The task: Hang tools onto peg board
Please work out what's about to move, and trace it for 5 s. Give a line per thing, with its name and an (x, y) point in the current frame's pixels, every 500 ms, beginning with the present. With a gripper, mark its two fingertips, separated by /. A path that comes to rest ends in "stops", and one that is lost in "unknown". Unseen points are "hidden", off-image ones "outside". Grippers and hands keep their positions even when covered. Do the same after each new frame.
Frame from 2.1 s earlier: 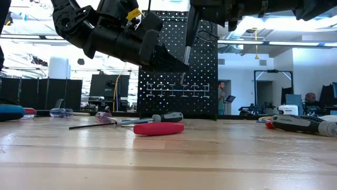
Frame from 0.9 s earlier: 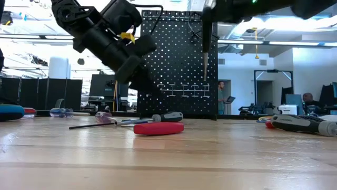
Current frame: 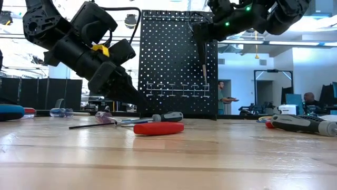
black-handled screwdriver: (202, 53) (204, 63) (206, 73) (206, 81) stops
gray and black screwdriver: (305, 125) (305, 125) (305, 125) (305, 125) (305, 125) (305, 125) (305, 125) (306, 125) (308, 123) (291, 104) (212, 57)
robot's right gripper: (196, 37)/(200, 36) (199, 49)/(204, 48) (199, 54)/(207, 53) (196, 39)/(204, 39) (209, 43)/(214, 46) (277, 81)/(275, 87) (281, 87)/(278, 90) (274, 106)/(283, 108) (285, 132)/(294, 130) (269, 108)/(275, 110) (200, 41)/(206, 41)

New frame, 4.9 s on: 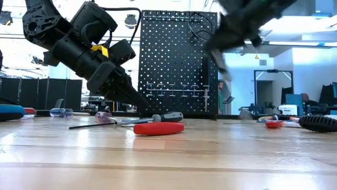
gray and black screwdriver: (219, 59) (184, 46) (191, 45) (192, 54) (193, 64) (195, 73) (197, 79) stops
robot's right gripper: (205, 50)/(210, 53) (177, 29)/(183, 29) (186, 27)/(192, 27) (189, 33)/(195, 32) (187, 49)/(194, 48) (187, 51)/(195, 50) (184, 50)/(196, 49) (186, 33)/(197, 32) (193, 54)/(200, 56) (201, 64)/(202, 64) (200, 64)/(200, 64)

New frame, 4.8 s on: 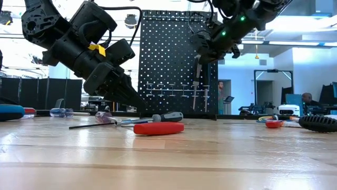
clear and red screwdriver: (107, 118) (107, 118) (107, 118) (107, 118) (107, 118) (107, 118) (107, 118) (107, 118) (106, 117) (100, 117) (106, 91)
robot's left gripper: (145, 104)/(144, 105) (145, 103)/(144, 105) (145, 103)/(144, 105) (144, 105)/(142, 107) (140, 107)/(140, 110) (118, 79)/(118, 81) (75, 89)/(66, 89) (93, 106)/(90, 108) (103, 108)/(91, 115) (94, 119)/(85, 122) (96, 86)/(91, 86)
robot's right gripper: (199, 63)/(200, 63) (197, 63)/(198, 63) (198, 61)/(198, 61) (191, 54)/(191, 54) (227, 66)/(232, 68) (229, 122)/(232, 114) (181, 94)/(181, 97) (173, 103)/(173, 104) (168, 93)/(167, 96) (167, 88)/(165, 93) (154, 81)/(155, 81)

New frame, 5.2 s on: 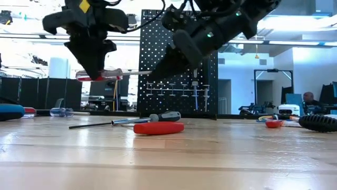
clear and red screwdriver: (111, 75) (111, 80) (140, 58) (157, 44) hidden hidden hidden hidden (178, 14) stops
clear safety glasses: (203, 27) (203, 27) (203, 27) (203, 27) (203, 27) (203, 27) (203, 27) (203, 27) (203, 27) (211, 43) (223, 68)
robot's left gripper: (99, 78)/(95, 77) (99, 83)/(95, 83) (96, 74)/(89, 78) (122, 68)/(122, 67) (128, 76)/(127, 75) stops
robot's right gripper: (149, 81)/(152, 80) (152, 82)/(152, 82) (169, 94)/(170, 94) (183, 31)/(183, 31) (184, 3)/(184, 4) (190, 13)/(190, 14) (183, 9)/(184, 9) (177, 14)/(178, 15) (175, 24)/(175, 24) (169, 36)/(171, 37) (165, 43)/(173, 46)

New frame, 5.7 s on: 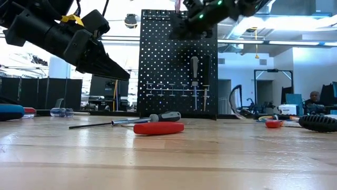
clear safety glasses: (240, 103) (239, 106) (237, 110) (237, 110) (237, 111) (237, 111) (236, 112) (235, 112) (236, 112) (237, 109) (242, 109)
robot's left gripper: (128, 77)/(128, 76) (129, 75)/(129, 75) (128, 77)/(128, 77) (128, 78)/(128, 77) (127, 79)/(127, 79) (127, 79)/(127, 79) (127, 79)/(127, 79) (127, 79)/(127, 79) (127, 79)/(127, 79) (128, 78)/(127, 77) (146, 58)/(147, 55)
robot's right gripper: (170, 37)/(178, 38) (171, 10)/(172, 10) (172, 35)/(172, 35) (170, 29)/(170, 29) (226, 63)/(227, 65) (237, 103)/(241, 100) (230, 104)/(234, 104) (227, 103)/(231, 104) (224, 115)/(225, 115) (229, 102)/(229, 102) (253, 117)/(248, 116)

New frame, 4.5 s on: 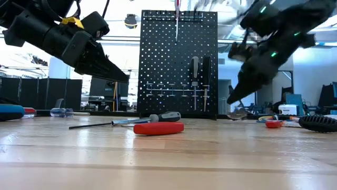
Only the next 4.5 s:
clear safety glasses: (237, 109) (242, 109) (246, 109) (246, 109) (251, 110) (250, 109) (247, 108) (241, 105) (236, 93) (205, 42)
robot's left gripper: (128, 78)/(127, 77) (146, 58)/(147, 55) (202, 63)/(205, 65) (198, 84)/(202, 88) (181, 95)/(184, 104) (168, 97)/(170, 110) (167, 98)/(170, 110) (166, 99)/(168, 111) stops
robot's right gripper: (229, 102)/(229, 102) (253, 117)/(248, 116) (309, 83)/(286, 90) (255, 80)/(253, 82) (259, 59)/(257, 61) (292, 40)/(277, 64) (282, 95)/(278, 100) (282, 107)/(282, 107) (237, 64)/(238, 65) (217, 17)/(217, 18)

